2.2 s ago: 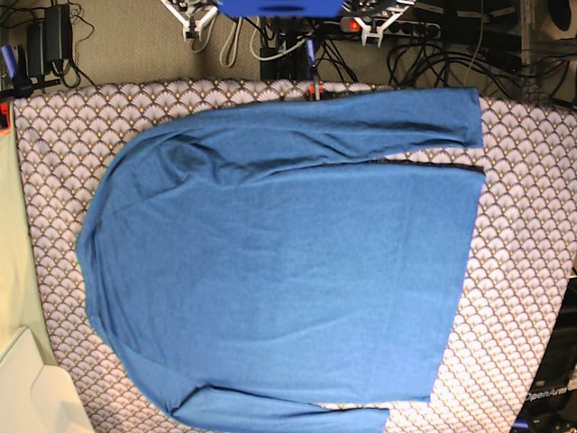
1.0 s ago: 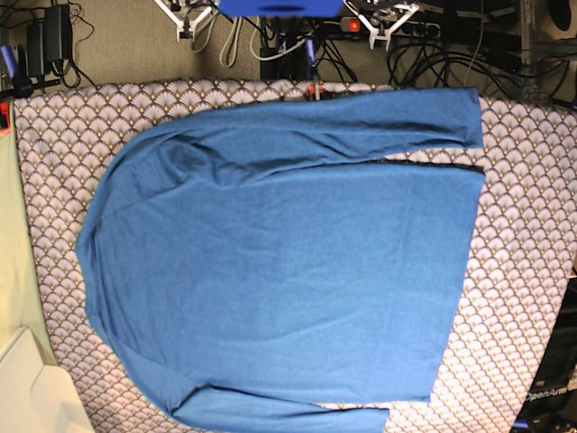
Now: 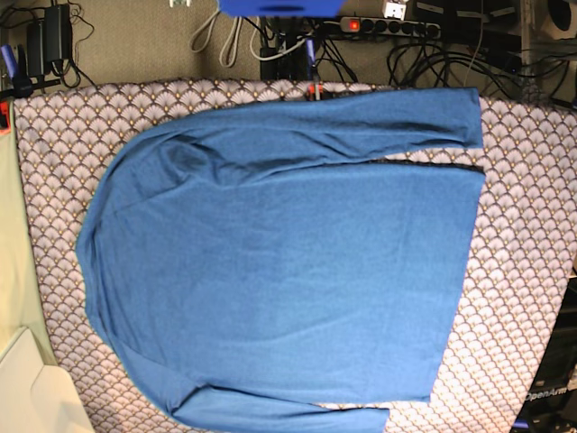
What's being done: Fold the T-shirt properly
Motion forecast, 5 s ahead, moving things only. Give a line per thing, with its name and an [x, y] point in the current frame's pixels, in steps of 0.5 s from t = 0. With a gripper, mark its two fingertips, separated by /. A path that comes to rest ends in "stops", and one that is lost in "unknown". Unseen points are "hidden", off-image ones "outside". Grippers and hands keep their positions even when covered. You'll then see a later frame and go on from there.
robot's left gripper: outside outside outside [443, 30]/[443, 30] [465, 56]/[448, 54] [466, 68]/[446, 67] [473, 67]/[452, 67] [477, 81]/[457, 82] [485, 88]/[465, 89] [499, 96]/[476, 99] [496, 104]/[472, 108]
robot's right gripper: outside outside outside [138, 23]/[136, 24] [139, 54]/[131, 54] [142, 73]/[124, 74] [143, 74]/[125, 75] [142, 75]/[124, 75] [140, 75]/[122, 76] [138, 79]/[121, 81] [138, 87]/[121, 88]

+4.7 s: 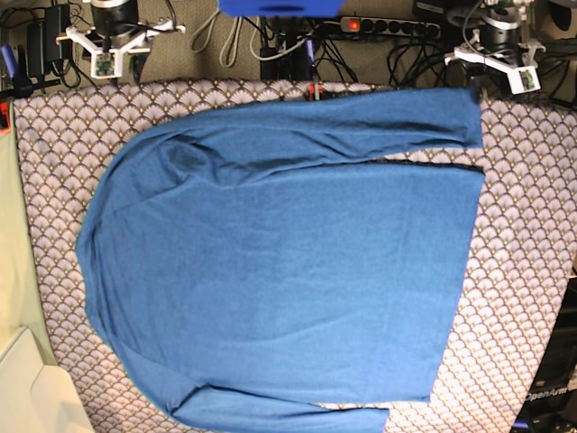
robot's left gripper: [499, 100]/[474, 104] [484, 110]/[460, 114] [474, 110]/[455, 112] [460, 113]/[458, 113] [459, 111]/[458, 111] [460, 108]/[458, 109] [460, 109]/[458, 109] [468, 110]/[467, 110] [470, 110]/[469, 110] [461, 134]/[460, 134] [483, 160]/[482, 160]
robot's right gripper: [139, 82]/[121, 83] [137, 87]/[119, 88] [137, 91]/[119, 92] [138, 91]/[121, 92] [145, 120]/[127, 122] [169, 124]/[139, 132] [179, 131]/[150, 139] [188, 130]/[159, 137] [179, 131]/[171, 133] [172, 143]/[170, 143] [166, 158]/[164, 159]

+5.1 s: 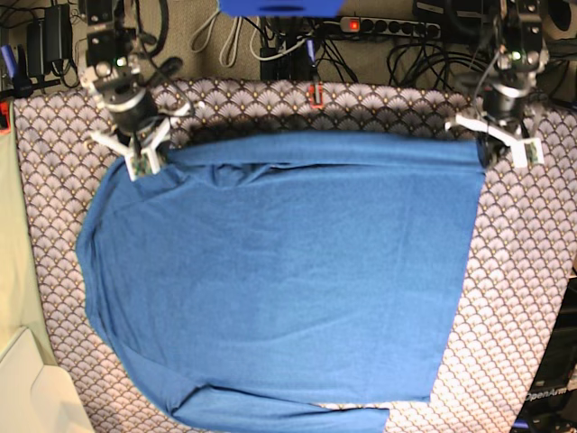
blue long-sleeved T-shirt: [274, 272] [272, 281] stops
robot's left gripper: [484, 169]/[483, 170] [488, 203]/[486, 203] [485, 231]/[483, 232] [480, 216]/[479, 216] [484, 198]/[483, 198] [490, 195]/[489, 196] [482, 207]/[481, 208] [468, 231]/[464, 234] [471, 237]/[466, 239] [485, 202]/[480, 204] [507, 192]/[503, 194]
robot's right gripper: [166, 165]/[164, 165] [166, 208]/[164, 209] [167, 218]/[165, 219] [172, 217]/[170, 218] [179, 220]/[177, 220] [180, 220]/[178, 221] [180, 221]/[178, 221] [180, 220]/[178, 221] [179, 218]/[177, 219] [180, 218]/[178, 219] [186, 213]/[163, 222]

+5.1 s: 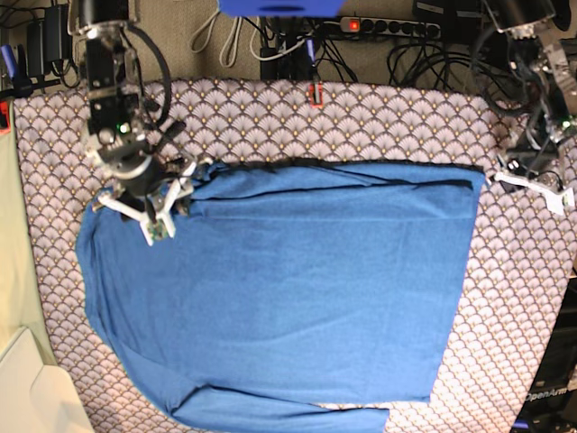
robot's left gripper: [507, 189]/[503, 192] [495, 188]/[491, 189] [490, 182]/[486, 183] [490, 183]/[485, 184] [485, 184]/[481, 185] [488, 183]/[478, 185] [489, 185]/[476, 187] [484, 181]/[471, 185] [472, 185]/[459, 188] [468, 183]/[467, 183] [469, 182]/[467, 183]
robot's right gripper: [187, 209]/[163, 219] [189, 186]/[165, 196] [190, 187]/[165, 197] [189, 187]/[165, 197] [189, 187]/[165, 197] [189, 187]/[165, 197] [189, 182]/[165, 192] [189, 182]/[165, 192] [190, 183]/[166, 193] [190, 185]/[165, 196] [194, 173]/[162, 186]

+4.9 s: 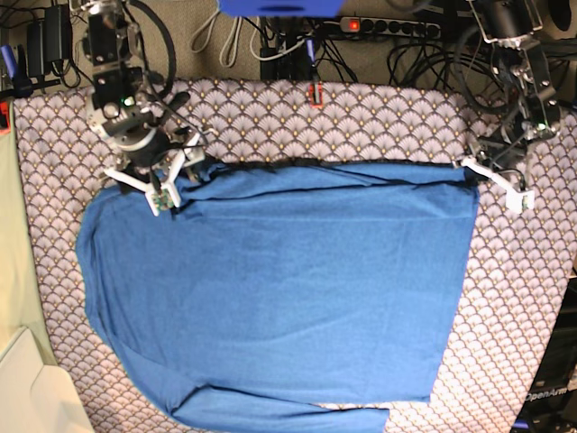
blue long-sleeved T-shirt: [271, 285] [271, 284] [271, 284] [272, 283] [272, 279] [273, 268] [274, 255] [276, 246] [276, 246] [275, 248] [274, 255]
robot's left gripper: [469, 182]/[467, 183] [473, 181]/[471, 181] [472, 181]/[471, 181] [476, 181]/[475, 182] [477, 175]/[475, 175] [481, 157]/[479, 157] [480, 137]/[478, 137] [483, 121]/[482, 121] [486, 117]/[485, 117] [488, 137]/[486, 137] [491, 161]/[490, 161]
robot's right gripper: [196, 177]/[163, 190] [192, 175]/[161, 187] [190, 171]/[169, 179] [190, 168]/[187, 170] [183, 154]/[181, 156] [180, 140]/[178, 141] [178, 120]/[175, 122] [176, 105]/[174, 106] [175, 104]/[172, 106] [175, 116]/[173, 118] [173, 143]/[171, 145]

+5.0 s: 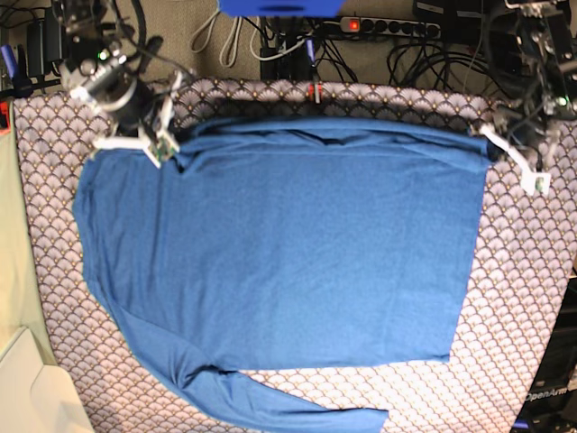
blue long-sleeved T-shirt: [274, 255] [273, 265] [271, 275] [271, 278] [270, 281] stops
robot's left gripper: [491, 161]/[490, 161] [492, 186]/[491, 186] [494, 212]/[493, 212] [493, 221]/[492, 222] [492, 221]/[491, 221] [492, 222]/[491, 222] [482, 241]/[481, 241] [483, 250]/[482, 250] [496, 247]/[470, 251] [496, 212]/[469, 216] [479, 210]/[452, 214]
robot's right gripper: [173, 143]/[171, 145] [170, 178]/[168, 180] [183, 190]/[181, 191] [178, 210]/[176, 212] [176, 228]/[174, 230] [185, 226]/[183, 228] [188, 238]/[186, 240] [188, 237]/[186, 239] [193, 232]/[181, 244] [149, 226]/[128, 240] [132, 216]/[110, 228]

